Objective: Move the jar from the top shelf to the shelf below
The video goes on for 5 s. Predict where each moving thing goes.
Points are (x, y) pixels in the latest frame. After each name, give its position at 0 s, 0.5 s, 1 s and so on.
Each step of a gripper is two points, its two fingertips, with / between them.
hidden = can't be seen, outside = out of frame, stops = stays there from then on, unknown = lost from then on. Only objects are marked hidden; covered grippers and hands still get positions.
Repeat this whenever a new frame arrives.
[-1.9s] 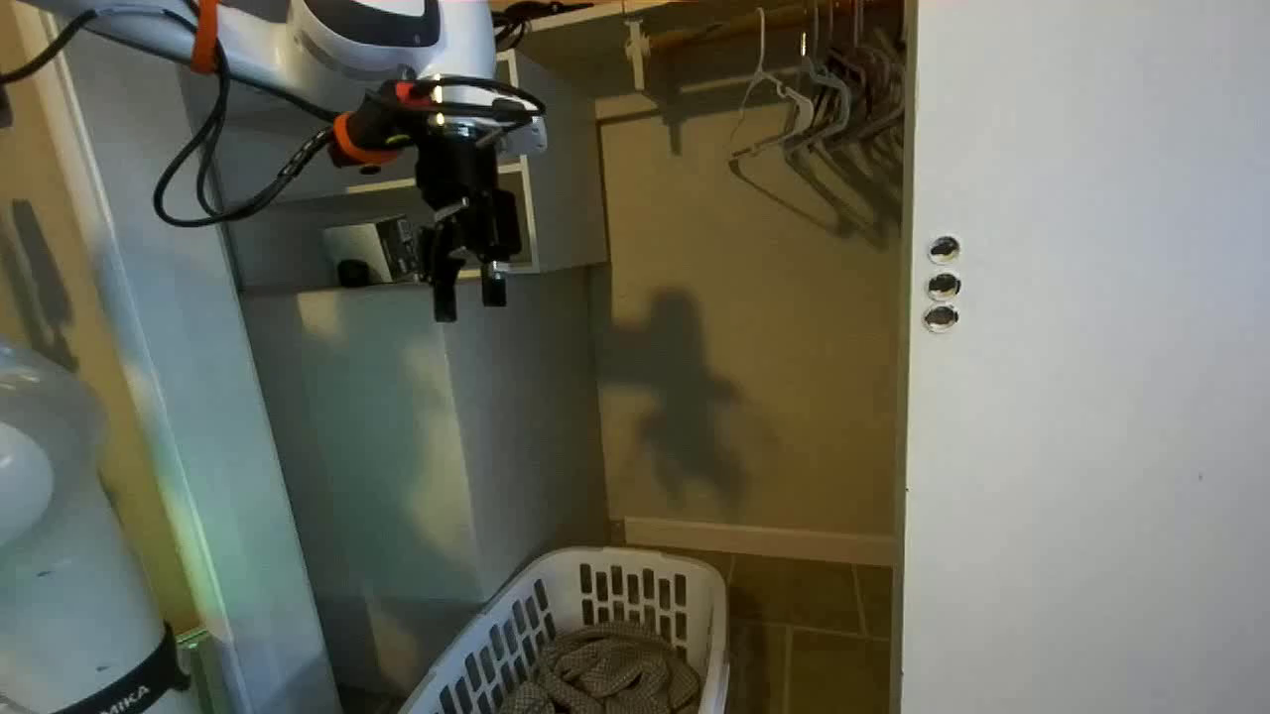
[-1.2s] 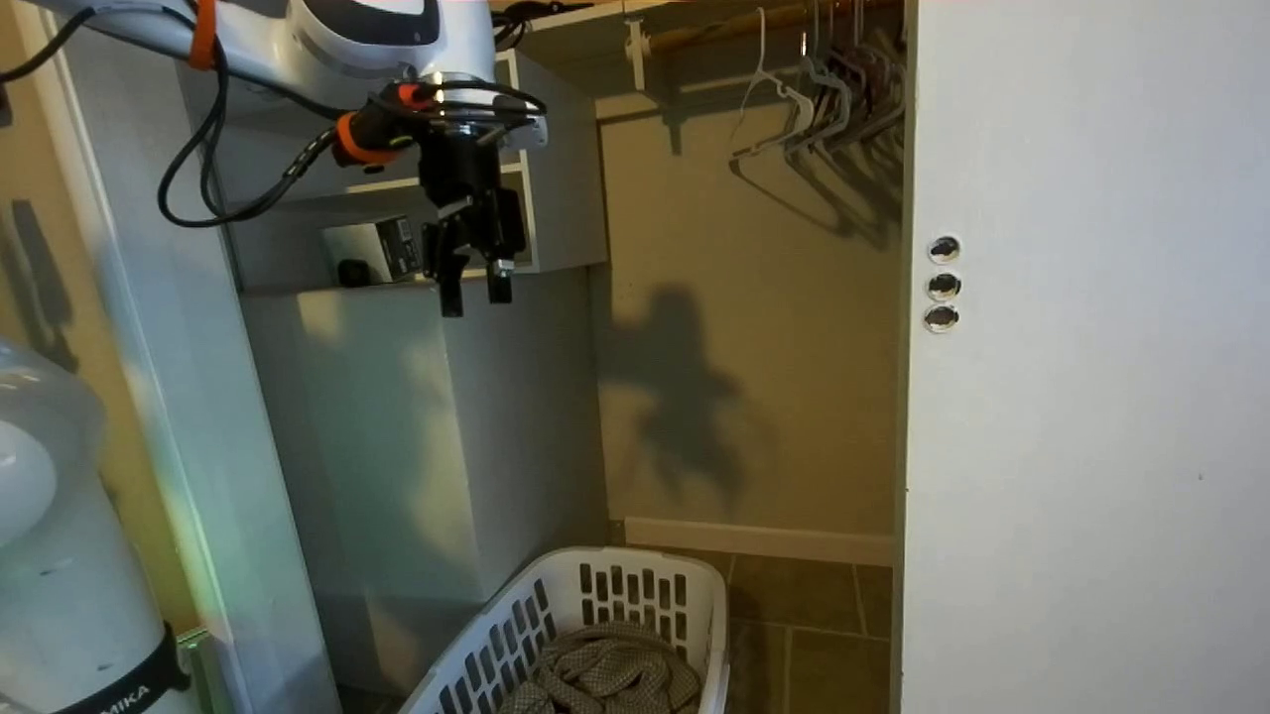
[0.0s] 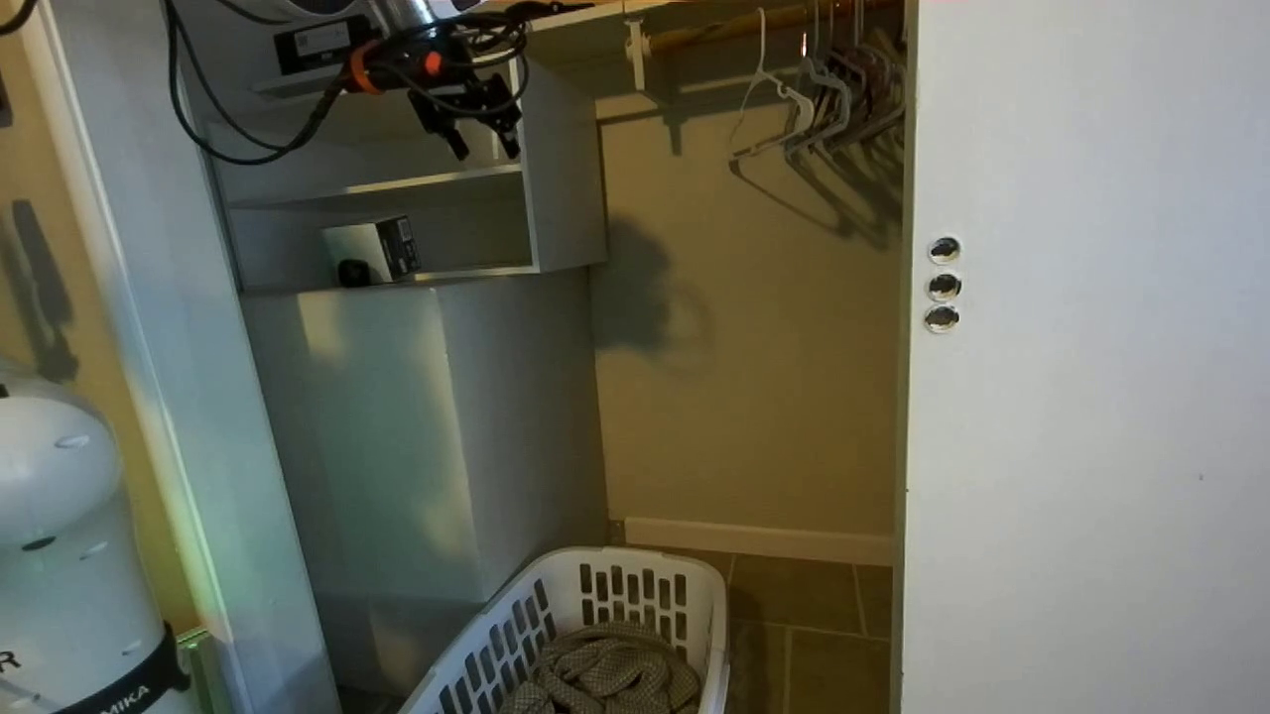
black robot gripper: (462, 157)/(514, 155) (462, 157)/(514, 155) (462, 157)/(514, 155) (462, 157)/(514, 155) (462, 157)/(514, 155) (462, 140)/(514, 137) (433, 120)/(487, 116) (402, 116)/(458, 113) (401, 122)/(456, 118) (409, 130)/(460, 124) (438, 127)/(482, 121)

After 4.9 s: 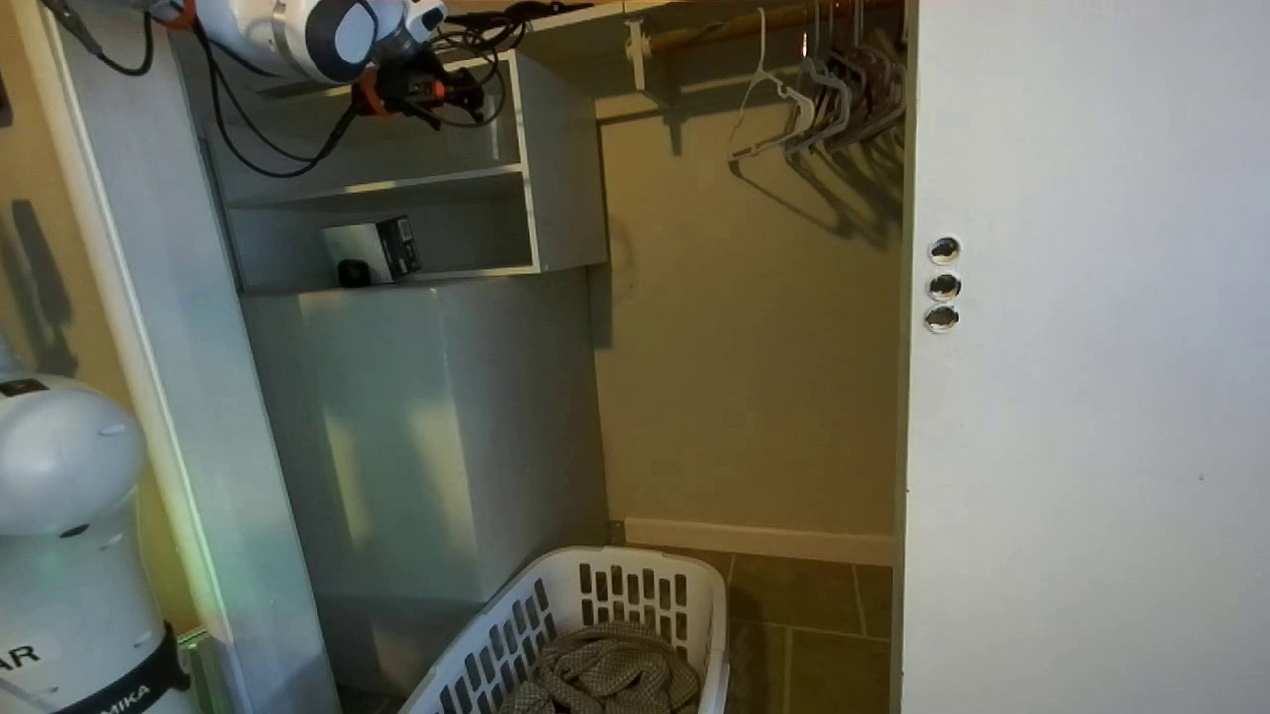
clear plastic jar: (478, 131) (478, 131) (478, 131) (477, 129) (477, 128) (466, 122) (454, 123) (446, 135) (442, 165) (438, 168) (434, 172)
black robot gripper: (437, 127)/(482, 121) (446, 126)/(479, 121) (454, 125)/(476, 121) (457, 118)/(480, 114) (459, 112)/(483, 106) (453, 99)/(477, 93) (441, 91)/(465, 85) (433, 95)/(456, 89) (433, 123)/(456, 119) stops

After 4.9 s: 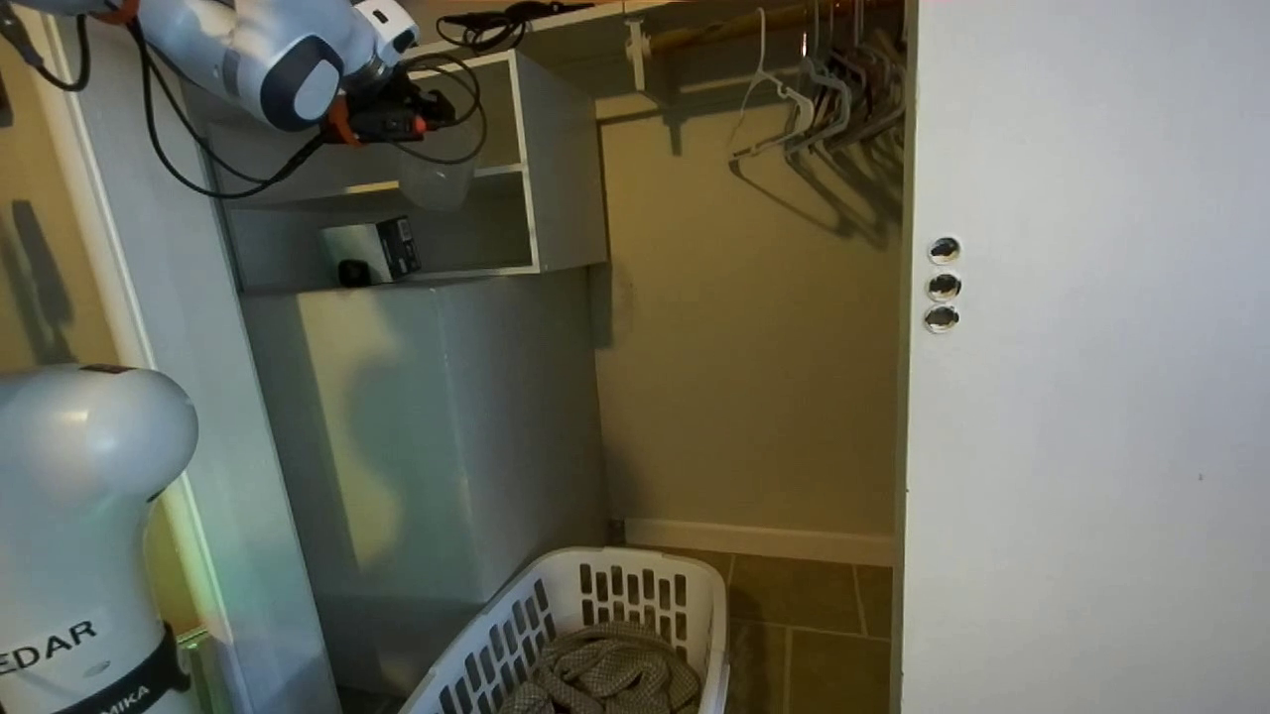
clear plastic jar: (435, 171) (427, 184) (423, 198) (436, 209) (443, 223) (449, 227) (454, 232) stops
black robot gripper: (429, 123)/(453, 117) (427, 138)/(449, 133) (426, 152)/(448, 148) (438, 164)/(460, 158) (445, 181)/(467, 175) (452, 185)/(474, 179) (458, 188)/(480, 182) (467, 192)/(489, 186) (474, 192)/(496, 186) stops

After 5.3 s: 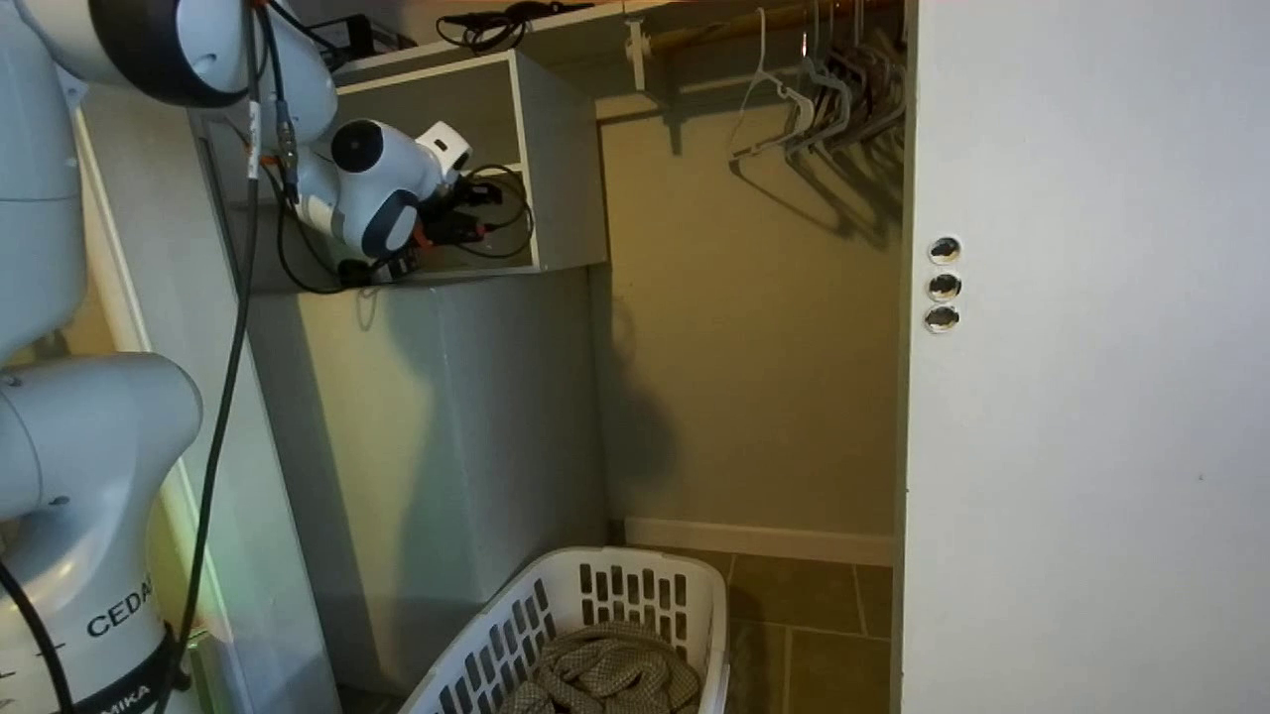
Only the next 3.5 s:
black robot gripper: (482, 202)/(504, 196) (477, 204)/(508, 198) (473, 203)/(510, 197) (470, 202)/(512, 196) (466, 200)/(514, 194) (463, 201)/(511, 195) (460, 202)/(508, 196) (438, 199)/(490, 196)

